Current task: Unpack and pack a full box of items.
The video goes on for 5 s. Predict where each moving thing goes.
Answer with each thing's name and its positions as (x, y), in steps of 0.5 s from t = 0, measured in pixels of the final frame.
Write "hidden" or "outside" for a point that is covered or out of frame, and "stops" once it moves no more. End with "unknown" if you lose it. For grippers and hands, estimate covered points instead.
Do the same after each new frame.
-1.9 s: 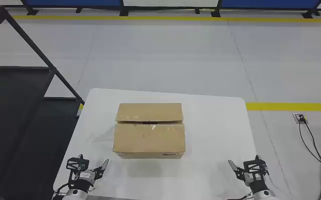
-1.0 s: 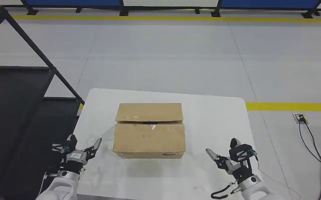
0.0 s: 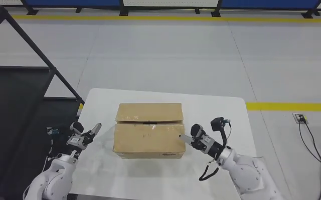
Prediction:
cardboard box: (149, 131) (149, 131) (149, 131) (149, 140) (149, 142) (149, 142) (149, 138) (149, 133) stops
robot's left gripper: (87, 126) (89, 129) (95, 132) (109, 153) (112, 155) (112, 155) (111, 156) (110, 157) (111, 159) (110, 157) (97, 146)
robot's right gripper: (188, 133) (181, 127) (189, 151) (180, 156) (182, 139) (171, 117) (171, 89) (168, 86) (167, 83) (169, 88) (149, 99)

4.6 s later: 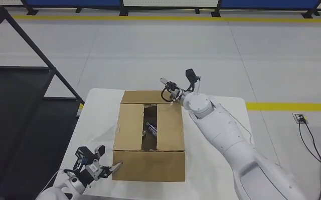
robot's left gripper: (109, 156) (95, 145) (99, 147) (111, 147) (108, 137) (88, 138) (74, 141) (67, 135) (120, 137) (141, 130) (157, 134)
robot's right gripper: (168, 87) (145, 105) (139, 115) (134, 106) (128, 107) (148, 98) (169, 94) (179, 97) (205, 107) (209, 115) (226, 111)

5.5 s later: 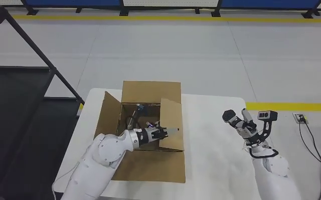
small white bottle: hidden (163, 124) (163, 124) hidden (163, 124) (163, 124) (163, 124) (163, 124) (163, 121) (165, 113) (199, 112)
robot's left gripper: (168, 128) (190, 125) (203, 132) (197, 118) (94, 124) (56, 151) (60, 150) (62, 149) (60, 149) (64, 145) (75, 142)
robot's right gripper: (235, 113) (269, 115) (278, 121) (265, 113) (186, 110) (157, 118) (156, 120) (161, 125) (162, 122) (159, 113) (218, 102)

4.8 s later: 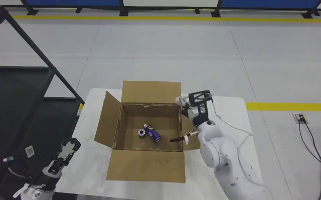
small white bottle: (180, 103) (228, 125) (229, 128) (231, 130) stops
blue spray can: (152, 133) (152, 133) (152, 133) (152, 133) (152, 133) (152, 133) (152, 133) (150, 128) (149, 123) (152, 123) (159, 125)
robot's left gripper: (71, 144) (82, 141) (86, 140) (81, 140) (60, 144) (53, 147) stops
robot's right gripper: (185, 100) (234, 119) (236, 129) (239, 116) (164, 112) (154, 132) (154, 134) (155, 134) (150, 123) (155, 124) (162, 128)

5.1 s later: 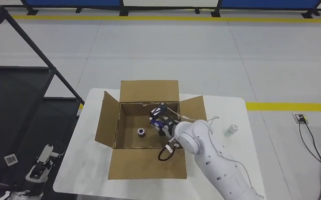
blue spray can: (159, 125) (160, 126) (162, 116) (201, 126) (221, 140) (217, 144) (215, 145) (211, 145) hidden hidden hidden
robot's left gripper: (53, 147) (53, 147) (53, 147) (53, 147) (53, 147) (53, 147) (53, 147) (53, 147) (33, 152) (18, 159) (18, 159)
robot's right gripper: (161, 126) (163, 127) (165, 119) (209, 124) (225, 145) (220, 148) (221, 148) (225, 132) (163, 122) (138, 128) (140, 132)

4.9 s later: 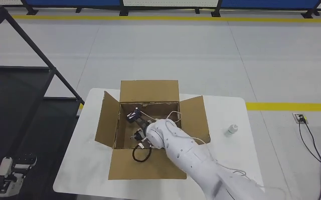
metal shaft coupling: hidden (140, 132) (136, 122) (137, 112) (181, 115) (216, 121) (217, 141) (212, 149) (204, 149) (199, 151) (202, 160)
robot's right gripper: (141, 131) (139, 133) (136, 122) (137, 113) (149, 115) (229, 131) (219, 148) (217, 149) (205, 145) (198, 147) (208, 154)

